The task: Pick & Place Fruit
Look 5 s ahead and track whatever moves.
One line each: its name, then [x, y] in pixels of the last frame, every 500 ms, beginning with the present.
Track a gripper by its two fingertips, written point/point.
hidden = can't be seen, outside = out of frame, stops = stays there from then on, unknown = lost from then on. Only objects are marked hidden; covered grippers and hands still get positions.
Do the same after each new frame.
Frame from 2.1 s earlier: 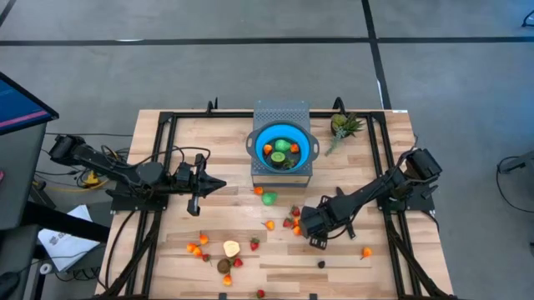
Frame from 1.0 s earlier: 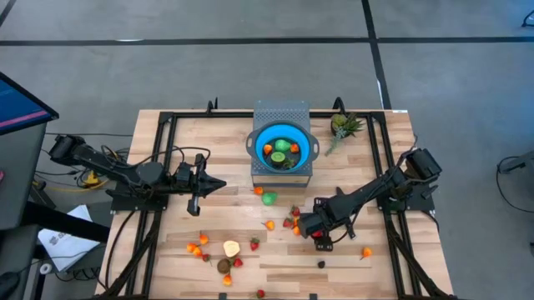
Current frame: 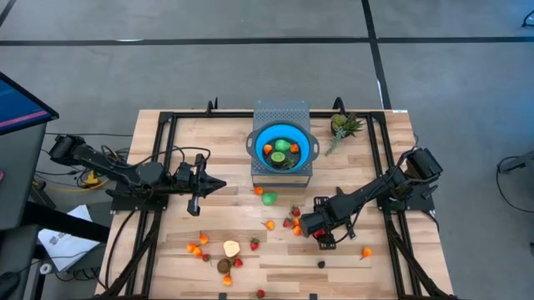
red apple half: [318, 231] [318, 231] [315, 230] [304, 222] [290, 189] [291, 178] [291, 166] [291, 154] stops
robot's right gripper: [320, 238]/[319, 222] [320, 237]/[319, 223] [316, 238]/[314, 225] [305, 230]/[305, 217] [290, 198]/[291, 184] [284, 156]/[290, 144] [288, 152]/[296, 138] [289, 162]/[295, 147] [314, 197]/[316, 188] [337, 200]/[340, 195] [344, 202]/[349, 197]

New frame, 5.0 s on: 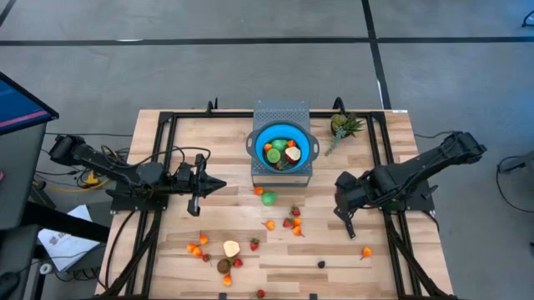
black knife: [345, 212] [345, 212] [345, 212] [345, 212] [344, 211] [342, 211] [340, 208] [339, 204] [337, 199] [333, 180] [327, 150]
robot's left gripper: [226, 184]/[226, 184] [226, 184]/[226, 184] [226, 184]/[226, 184] [226, 184]/[226, 184] [227, 184]/[227, 184] [227, 184]/[227, 184] [227, 184]/[227, 184] [227, 184]/[227, 184] [227, 184]/[227, 184] [226, 184]/[226, 184] [226, 169]/[226, 169]
robot's right gripper: [344, 202]/[349, 197] [348, 208]/[351, 204] [350, 220]/[352, 218] [351, 228]/[354, 225] [347, 227]/[357, 221] [346, 228]/[353, 224] [347, 228]/[350, 226] [349, 226]/[353, 223] [348, 219]/[351, 217] [343, 215]/[345, 212] [329, 190]/[330, 187]

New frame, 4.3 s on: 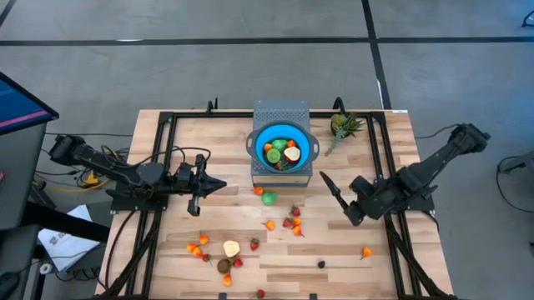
black knife: [335, 193] [330, 162] [324, 132] [311, 103] [290, 84] [287, 97] [283, 109] [282, 117] stops
robot's left gripper: [226, 184]/[226, 184] [226, 180]/[226, 180] [225, 153]/[225, 153] [218, 129]/[219, 129] [216, 125]/[216, 125] stops
robot's right gripper: [346, 212]/[348, 210] [335, 209]/[336, 206] [323, 163]/[324, 159] [315, 115]/[317, 111] [299, 99]/[301, 95] [299, 114]/[300, 110] [298, 120]/[298, 116] [299, 126]/[299, 122] [298, 131]/[298, 120] [298, 120]/[298, 113] [308, 110]/[309, 107]

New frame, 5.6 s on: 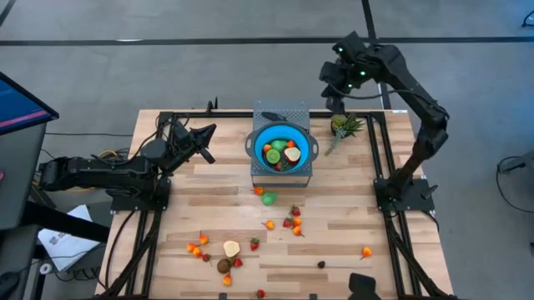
robot's right gripper: [321, 97]/[321, 97] [323, 111]/[323, 111] [313, 148]/[314, 148] [317, 180]/[317, 180] [329, 166]/[329, 166] [329, 166]/[329, 166] [329, 164]/[329, 164] [329, 165]/[329, 165] [338, 185]/[338, 185] [355, 209]/[355, 209] [368, 230]/[368, 230]

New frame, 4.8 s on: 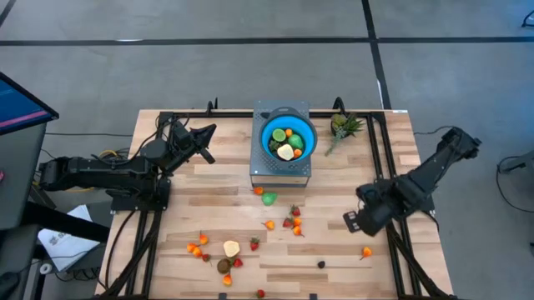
robot's right gripper: [363, 223]/[363, 223] [371, 233]/[373, 232] [365, 241]/[380, 236] [362, 250]/[376, 246] [359, 260]/[373, 255] [359, 259]/[372, 255] [359, 259]/[370, 253] [356, 259]/[366, 252] [355, 254]/[366, 248] [352, 251]/[364, 246] [352, 250]/[364, 246]

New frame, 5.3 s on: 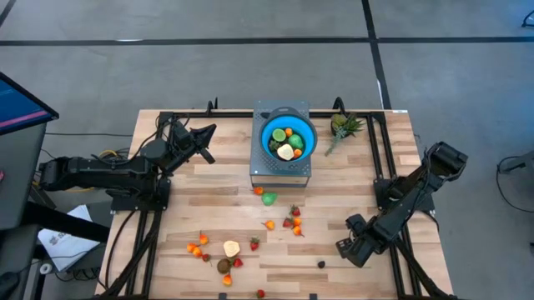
small orange pear-shaped fruit: hidden hidden hidden hidden hidden hidden hidden hidden [312, 169] [298, 138] [290, 128]
robot's right gripper: [352, 249]/[364, 245] [352, 251]/[361, 248] [353, 250]/[359, 248] [354, 250]/[359, 248] [354, 250]/[359, 248] [350, 251]/[355, 248] [341, 243]/[346, 241] [324, 209]/[329, 207] [306, 172]/[311, 169] [294, 138]/[299, 135] [285, 133]/[289, 129]

